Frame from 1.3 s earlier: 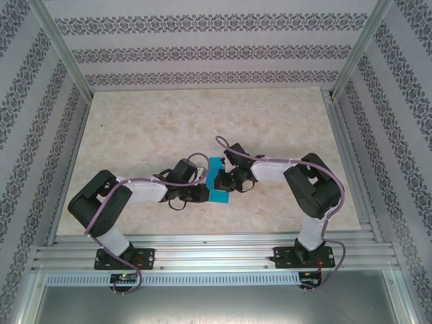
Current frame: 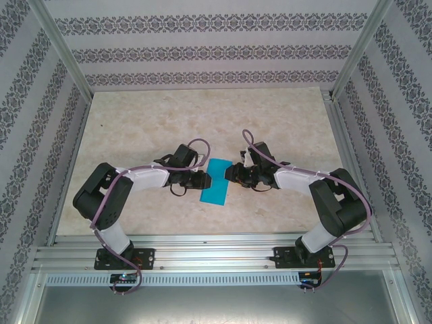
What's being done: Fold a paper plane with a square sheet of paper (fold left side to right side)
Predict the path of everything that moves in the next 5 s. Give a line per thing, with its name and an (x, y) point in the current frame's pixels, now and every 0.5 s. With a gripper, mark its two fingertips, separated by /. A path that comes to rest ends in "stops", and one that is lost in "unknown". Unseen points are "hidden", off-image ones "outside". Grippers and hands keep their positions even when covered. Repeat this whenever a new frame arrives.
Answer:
blue sheet of paper: (217, 182) (216, 182) (216, 182) (215, 180) (220, 142) (211, 138) (211, 139) (208, 146) (203, 161) (209, 172) (207, 172)
robot's left gripper: (204, 185)/(210, 185) (205, 181)/(206, 181) (205, 181)/(206, 181) (193, 180)/(203, 179) (186, 157)/(195, 152) (202, 153)/(205, 151) (204, 153)/(204, 152) (198, 159)/(199, 159) (197, 173)/(198, 173) (210, 179)/(218, 184) (181, 168)/(197, 166)
robot's right gripper: (224, 178)/(231, 181) (221, 179)/(229, 182) (217, 180)/(222, 183) (216, 175)/(216, 175) (225, 145)/(225, 145) (216, 141)/(216, 141) (218, 140)/(218, 140) (252, 141)/(259, 143) (282, 164)/(291, 168) (283, 171)/(293, 175) (231, 173)/(239, 175)

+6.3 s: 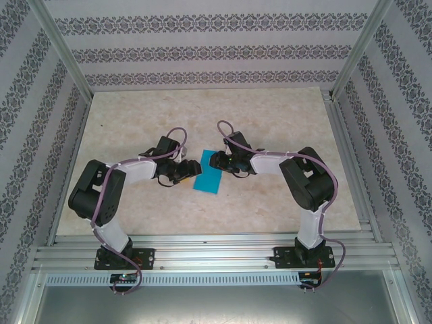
blue sheet of paper: (210, 172) (211, 172) (212, 172) (213, 171) (215, 173) (217, 173) (217, 172) (219, 172) (218, 172) stops
robot's left gripper: (189, 178)/(200, 173) (194, 177)/(202, 172) (200, 173)/(207, 170) (204, 168)/(205, 168) (209, 171)/(209, 171) (209, 172)/(209, 172) (210, 172)/(210, 172) (206, 174)/(211, 171) (206, 158)/(212, 155) (220, 164)/(225, 163) (219, 166)/(223, 165)
robot's right gripper: (211, 163)/(219, 166) (211, 164)/(218, 166) (210, 164)/(218, 166) (212, 163)/(220, 166) (210, 176)/(220, 175) (202, 194)/(214, 188) (206, 190)/(212, 187) (212, 187)/(212, 187) (215, 192)/(215, 192) (217, 190)/(217, 190) (220, 188)/(220, 188)

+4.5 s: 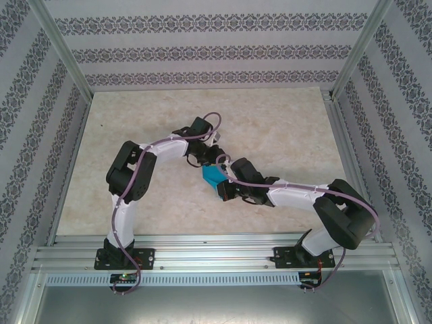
robot's left gripper: (220, 164)/(225, 163) (219, 166)/(223, 165) (220, 166)/(223, 165) (220, 167)/(223, 166) (220, 167)/(224, 166) (221, 167)/(225, 167) (221, 167)/(225, 167) (221, 167)/(225, 166) (208, 152)/(217, 150) (206, 169)/(210, 167) (214, 174)/(218, 172)

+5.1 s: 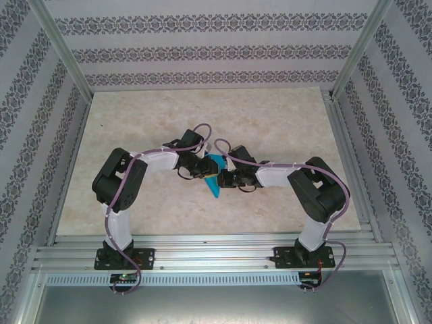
robot's left gripper: (214, 175)/(218, 174) (212, 176)/(215, 175) (210, 178)/(214, 177) (211, 178)/(214, 177) (211, 178)/(214, 177) (211, 178)/(214, 177) (211, 178)/(214, 177) (211, 178)/(215, 177) (207, 170)/(210, 169) (208, 177)/(210, 177) (217, 184)/(217, 184)
robot's right gripper: (218, 183)/(218, 183) (218, 183)/(218, 183) (218, 183)/(221, 183) (224, 172)/(230, 172) (213, 188)/(216, 188) (210, 192)/(213, 192) (210, 195)/(213, 195) (212, 197)/(214, 197) stops

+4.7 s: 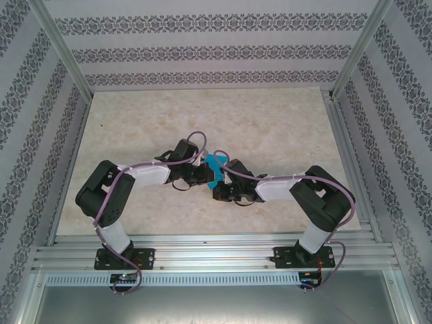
robot's left gripper: (214, 180)/(215, 180) (215, 185)/(216, 185) (214, 183)/(215, 183) (213, 180)/(215, 180) (203, 167)/(205, 166) (191, 157)/(194, 156) (206, 174)/(208, 173) stops
robot's right gripper: (214, 197)/(214, 197) (214, 197)/(214, 197) (214, 197)/(214, 197) (214, 197)/(214, 197) (214, 197)/(214, 197) (214, 197)/(214, 197) (214, 197)/(214, 197) (217, 197)/(217, 197) (211, 185)/(211, 185) (210, 187)/(210, 187) (214, 194)/(214, 194)

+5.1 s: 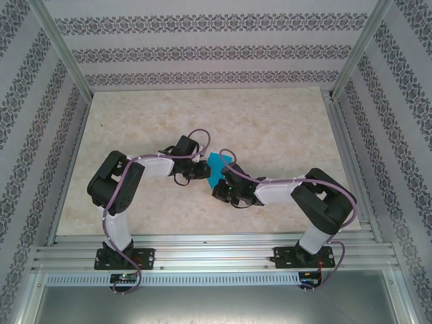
blue sheet of paper: (219, 172) (219, 173) (218, 172) (218, 172) (218, 172) (217, 172) (216, 172) (208, 174) (197, 179) (195, 181) (196, 184)
robot's left gripper: (207, 175)/(209, 175) (208, 176)/(210, 176) (200, 160)/(210, 159) (193, 170)/(204, 167) (196, 174)/(206, 170) (201, 172)/(209, 169) (208, 170)/(212, 169) (198, 173)/(198, 173) (194, 173)/(194, 173) (192, 176)/(193, 175) (193, 181)/(193, 181)
robot's right gripper: (214, 196)/(214, 196) (220, 204)/(220, 204) (230, 179)/(234, 180) (219, 174)/(225, 175) (222, 177)/(223, 178) (223, 177)/(224, 177) (223, 177)/(224, 178) (225, 171)/(231, 171) (220, 182)/(228, 182) (211, 184)/(218, 183) (194, 195)/(202, 192)

